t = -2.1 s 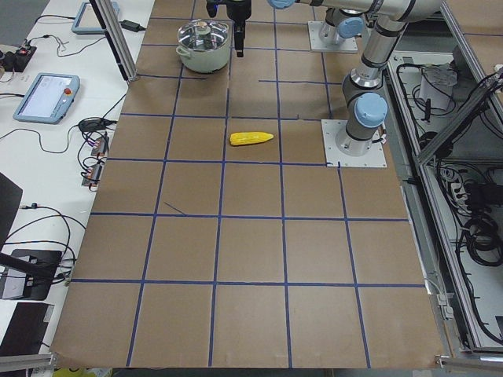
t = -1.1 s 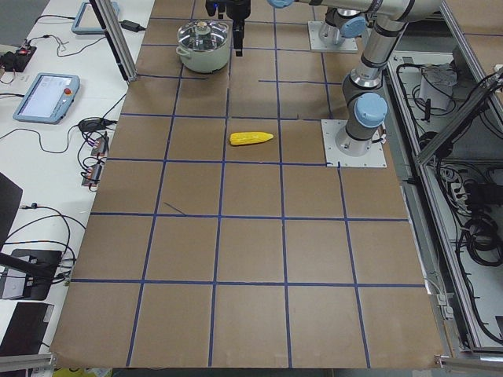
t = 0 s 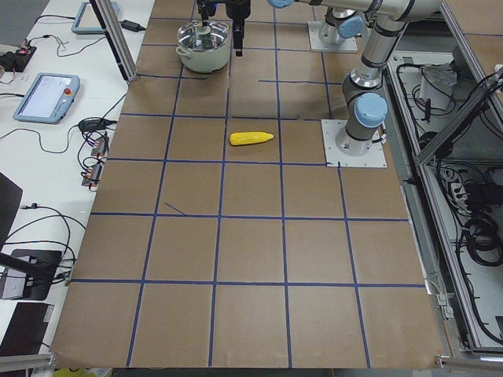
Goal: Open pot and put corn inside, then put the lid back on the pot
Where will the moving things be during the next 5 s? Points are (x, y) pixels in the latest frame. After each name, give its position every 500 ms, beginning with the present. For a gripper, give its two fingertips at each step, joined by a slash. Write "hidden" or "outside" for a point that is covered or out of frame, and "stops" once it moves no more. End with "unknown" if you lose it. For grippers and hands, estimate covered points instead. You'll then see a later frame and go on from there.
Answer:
glass pot lid: (203, 35) (203, 35) (203, 34) (202, 31) (204, 26) (221, 6) (234, 2) stops
yellow corn cob: (251, 138) (251, 138) (251, 138) (251, 138) (251, 138) (251, 138) (251, 138) (251, 138) (250, 136) (249, 134) (246, 127)
robot's left gripper: (239, 57)/(241, 40) (240, 57)/(241, 41) (240, 57)/(241, 41) (240, 57)/(241, 41) (239, 57)/(241, 40) (239, 68)/(241, 51) (238, 107)/(239, 90) (246, 134)/(246, 117) (247, 145)/(247, 129) (246, 143)/(246, 136) (241, 132)/(241, 125)
robot's right gripper: (206, 27)/(202, 15) (205, 30)/(202, 19) (205, 31)/(203, 20) (205, 32)/(203, 24) (203, 21)/(202, 15) outside outside stops

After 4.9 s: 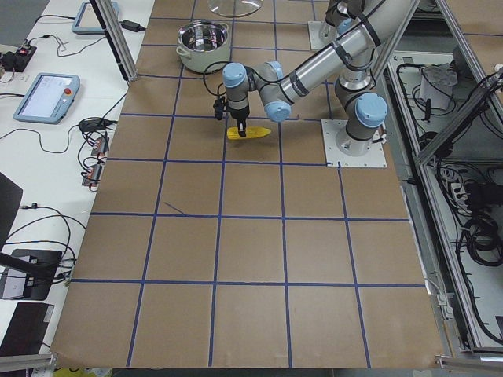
glass pot lid: (235, 2) (235, 2) (235, 2) (235, 2) hidden hidden hidden hidden hidden (203, 24) (202, 27)
yellow corn cob: (248, 133) (233, 98) (218, 63) (207, 37) (204, 37) (202, 38) (201, 45) stops
robot's left gripper: (243, 136)/(243, 129) (228, 98)/(228, 91) (214, 59)/(214, 52) (200, 39)/(200, 32) (195, 35)/(195, 30) (198, 40)/(199, 36) (197, 43)/(198, 30) (197, 42)/(200, 28) (200, 53)/(202, 38) (217, 63)/(218, 47) (228, 58)/(230, 42)
robot's right gripper: outside outside (240, 1)/outside (239, 0)/outside (239, 0)/outside (238, 1)/outside outside outside (221, 4)/outside (206, 15)/(204, 10) (200, 25)/(198, 19)

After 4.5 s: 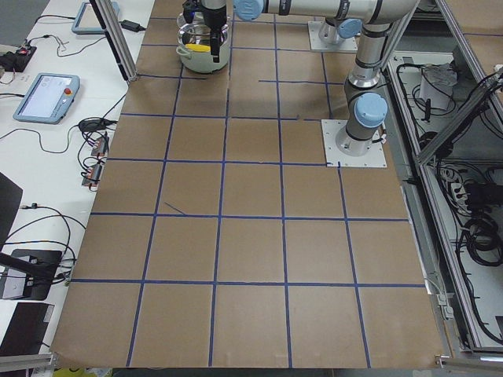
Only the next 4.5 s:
glass pot lid: (203, 24) (202, 27) (202, 30) (201, 32) stops
robot's left gripper: (217, 62)/(219, 47) (228, 57)/(230, 42) (234, 52)/(235, 36) stops
robot's right gripper: (205, 16)/(204, 10) (199, 25)/(198, 19) (201, 28)/(200, 23) (202, 27)/(200, 22) (202, 29)/(200, 24) (203, 29)/(201, 24) (204, 29)/(202, 23) (204, 28)/(203, 23) (205, 29)/(202, 22) (207, 20)/(204, 10)

